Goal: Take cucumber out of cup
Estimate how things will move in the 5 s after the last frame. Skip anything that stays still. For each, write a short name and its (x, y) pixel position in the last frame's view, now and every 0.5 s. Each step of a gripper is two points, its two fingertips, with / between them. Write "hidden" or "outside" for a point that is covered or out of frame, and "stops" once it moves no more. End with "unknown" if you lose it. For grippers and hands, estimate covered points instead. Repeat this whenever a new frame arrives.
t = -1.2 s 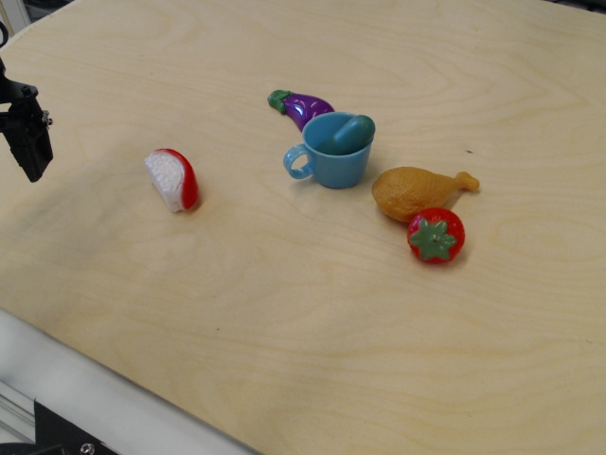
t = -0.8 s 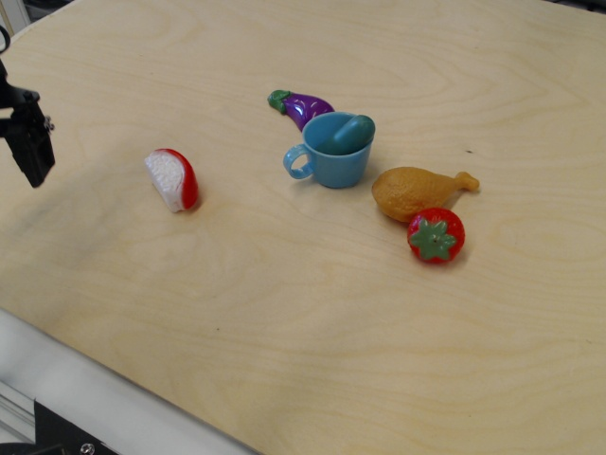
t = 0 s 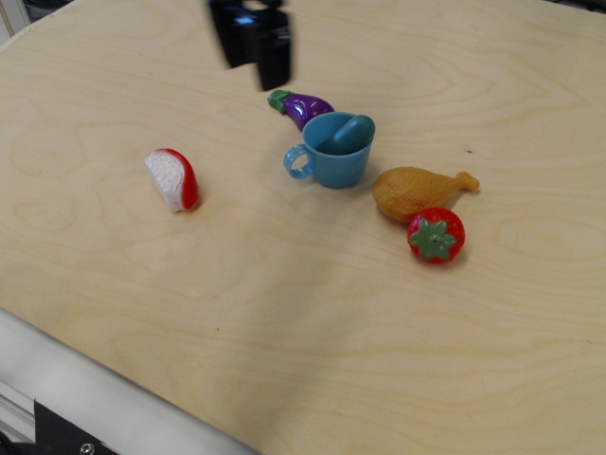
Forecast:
green toy cucumber: (345, 143) (345, 143) (345, 141) (346, 139) (346, 137) (339, 115) (329, 79) (318, 140) (310, 218) (301, 298) (300, 326)
black robot gripper: (276, 87)/(241, 64) (374, 120)/(364, 90) (374, 127)/(366, 100) (375, 134)/(368, 110) (375, 138)/(370, 116) (370, 115)/(365, 93) (361, 75)/(355, 53) (350, 137)/(346, 113) (341, 218)/(339, 191) (330, 303)/(330, 275) (338, 342)/(338, 312)

